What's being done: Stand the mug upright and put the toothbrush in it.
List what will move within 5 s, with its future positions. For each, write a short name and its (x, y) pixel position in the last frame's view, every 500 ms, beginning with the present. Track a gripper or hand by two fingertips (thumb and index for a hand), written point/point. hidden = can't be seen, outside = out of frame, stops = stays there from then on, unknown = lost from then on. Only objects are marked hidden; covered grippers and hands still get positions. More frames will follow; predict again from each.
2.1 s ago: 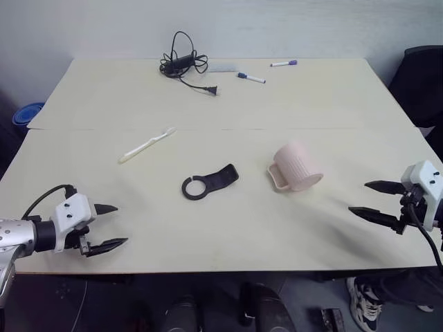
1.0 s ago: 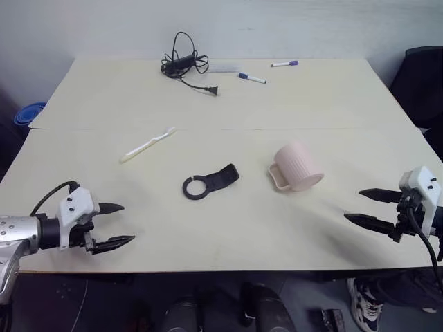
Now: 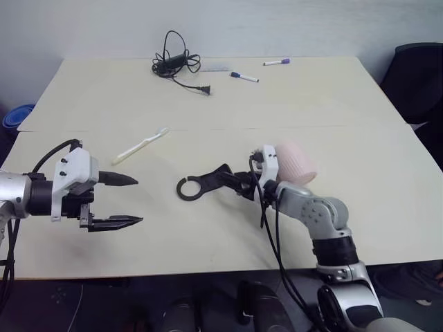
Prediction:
black plastic ring holder: (210, 182) (279, 170) (366, 154) (386, 177) (368, 187) stops
left gripper: (138, 183)/(143, 219) (158, 175)/(163, 211) (182, 167)/(185, 202) (199, 164)/(200, 199) (204, 167)/(202, 201) (188, 167)/(188, 200) (173, 166)/(176, 200) (163, 166)/(167, 199) stops
right gripper: (220, 172)/(216, 177) (289, 160)/(292, 165) (385, 149)/(387, 154) (427, 184)/(420, 195) (440, 203)/(419, 228) (401, 202)/(384, 227) (325, 172)/(312, 194) (287, 156)/(279, 173) (289, 160)/(282, 175) (288, 163)/(280, 176) (272, 156)/(260, 168)

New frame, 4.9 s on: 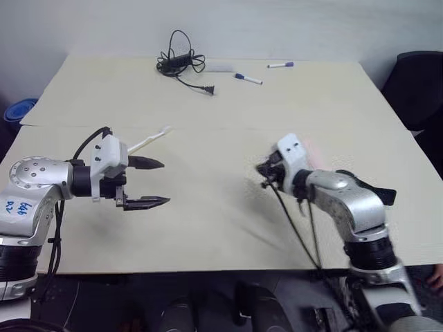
pink ribbed mug: (302, 163) (299, 163) (304, 163) (309, 162) hidden (221, 145) (245, 164) stops
left gripper: (165, 165)/(170, 199) (156, 163)/(162, 196) (161, 163)/(167, 196) (163, 163)/(169, 196) (163, 162)/(169, 195) (156, 157)/(163, 191) (170, 160)/(174, 195) (104, 177)/(119, 208) (47, 166)/(71, 193) (100, 128)/(117, 151) (128, 138)/(140, 150)
right gripper: (269, 156)/(255, 167) (284, 156)/(278, 170) (285, 162)/(279, 173) (282, 159)/(276, 168) (272, 145)/(267, 153) (204, 149)/(197, 152) (217, 176)/(208, 185) (263, 177)/(250, 200) (303, 152)/(296, 184) (316, 136)/(302, 169) (336, 130)/(314, 165)
human hand: (427, 282)/(432, 289) (431, 280)/(435, 288) (430, 277)/(434, 285) (429, 275)/(433, 282) (427, 272)/(432, 279) outside outside outside outside outside outside

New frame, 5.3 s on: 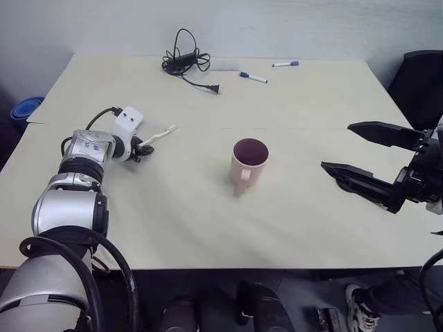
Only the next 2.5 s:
white toothbrush: (147, 145) (194, 122) (250, 95) (273, 91) (276, 132) (275, 154)
left gripper: (144, 143)/(154, 149) (189, 128)/(195, 132) (241, 108)/(247, 111) (264, 106)/(270, 110) (250, 114)/(265, 126) (208, 114)/(226, 134)
right gripper: (347, 127)/(321, 163) (350, 137)/(323, 170) (354, 146)/(325, 177) (358, 148)/(328, 177) (353, 145)/(325, 174) (350, 144)/(323, 172)

